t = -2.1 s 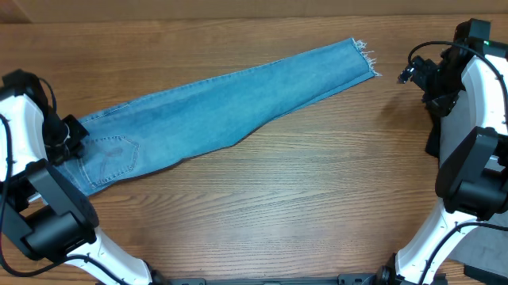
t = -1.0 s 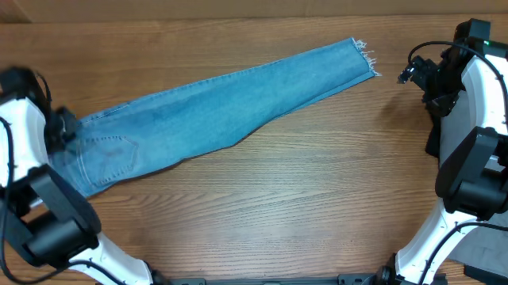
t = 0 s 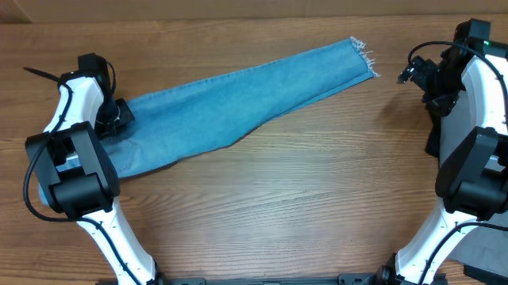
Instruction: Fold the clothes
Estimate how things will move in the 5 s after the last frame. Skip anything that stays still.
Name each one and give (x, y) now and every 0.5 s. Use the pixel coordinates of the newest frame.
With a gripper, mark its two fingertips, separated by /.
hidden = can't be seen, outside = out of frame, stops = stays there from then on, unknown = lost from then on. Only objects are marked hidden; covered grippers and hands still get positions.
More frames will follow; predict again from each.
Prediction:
blue jeans with frayed hems: (194, 118) (194, 118) (194, 118) (194, 118) (194, 118) (194, 118) (194, 118) (193, 117) (191, 110) (189, 106) (189, 105)
robot's left gripper: (117, 133)/(117, 133) (111, 98)/(111, 98) (164, 80)/(191, 78) (179, 90)/(199, 96) (187, 95)/(199, 100) (187, 91)/(199, 96) (190, 96)/(198, 99) (190, 95)/(190, 95) (185, 74)/(185, 74) (182, 76)/(183, 76) (152, 64)/(188, 69)

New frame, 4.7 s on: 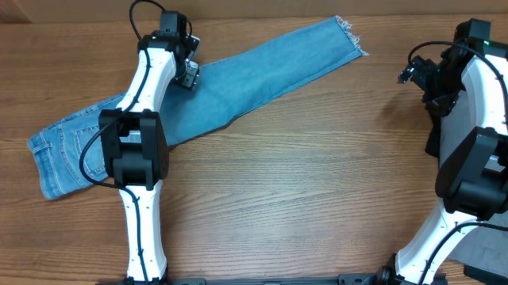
robot's left gripper: (165, 72)/(190, 81) (136, 55)/(176, 51) (180, 124)/(180, 124) (188, 129)/(188, 129) (192, 121)/(192, 121) (228, 102)/(228, 102) (237, 108)/(237, 108) (180, 78)/(180, 78) (140, 102)/(141, 101) (142, 130)/(143, 130) (121, 94)/(127, 91)

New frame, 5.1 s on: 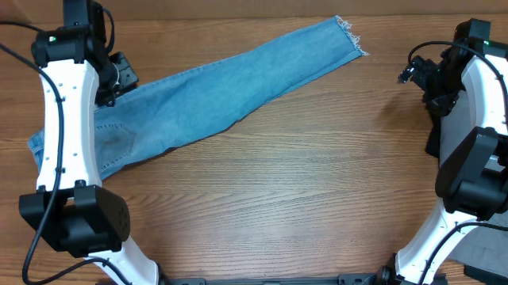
blue jeans with frayed hems: (189, 107) (189, 107) (189, 107) (189, 107) (189, 107) (189, 107) (189, 107) (194, 106) (222, 106) (249, 106) (271, 106)
robot's left gripper: (111, 97)/(128, 88) (101, 109)/(139, 88) stops
robot's right gripper: (399, 81)/(426, 105) (402, 69)/(429, 93) (395, 64)/(419, 89) (374, 45)/(395, 65) (345, 54)/(364, 76) (344, 46)/(364, 66) (324, 35)/(344, 53) (329, 48)/(334, 52) (349, 57)/(350, 58) (390, 73)/(390, 74) (448, 73)/(448, 73)

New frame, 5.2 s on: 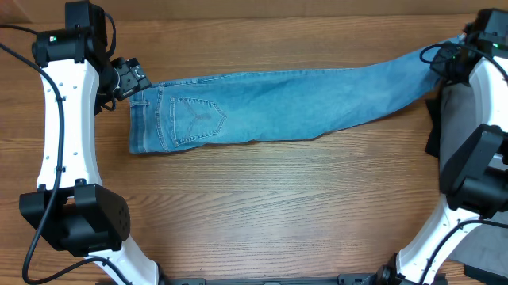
blue jeans with frayed hems: (271, 105) (261, 106) (245, 108) (237, 109) stops
robot's right gripper: (444, 65)/(444, 65) (403, 48)/(403, 48) (309, 64)/(309, 64) (272, 95)/(272, 95) (259, 99)/(259, 99) (250, 106)/(268, 103) (235, 105)/(258, 99) (238, 92)/(259, 86) (228, 108)/(249, 104) (232, 111)/(252, 106) (232, 113)/(253, 107)

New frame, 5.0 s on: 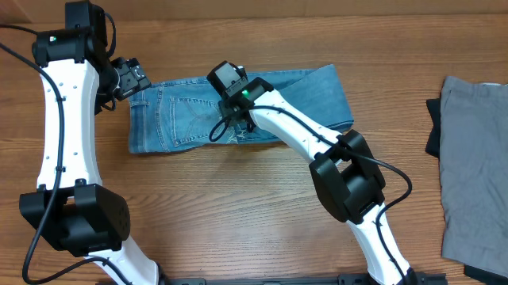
robot's right gripper: (232, 113)/(253, 107) (226, 115)/(245, 110) (237, 121)/(247, 118) (237, 105)/(237, 105) (228, 90)/(228, 90) (212, 93)/(234, 90) (222, 79)/(243, 76) (243, 83)/(243, 83) (245, 119)/(245, 119) (243, 118)/(243, 118) (224, 84)/(224, 84)

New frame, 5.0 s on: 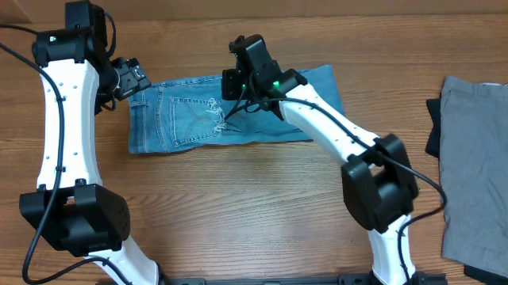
robot's right gripper: (224, 84)/(224, 84) (222, 110)/(223, 110) (234, 95)/(236, 95) (239, 123)/(240, 123) (242, 134)/(244, 134) (279, 110)/(281, 110) (282, 127)/(284, 127) (313, 94)/(316, 95) (326, 103)/(328, 103) (325, 109)/(327, 110) (316, 101)/(319, 102)

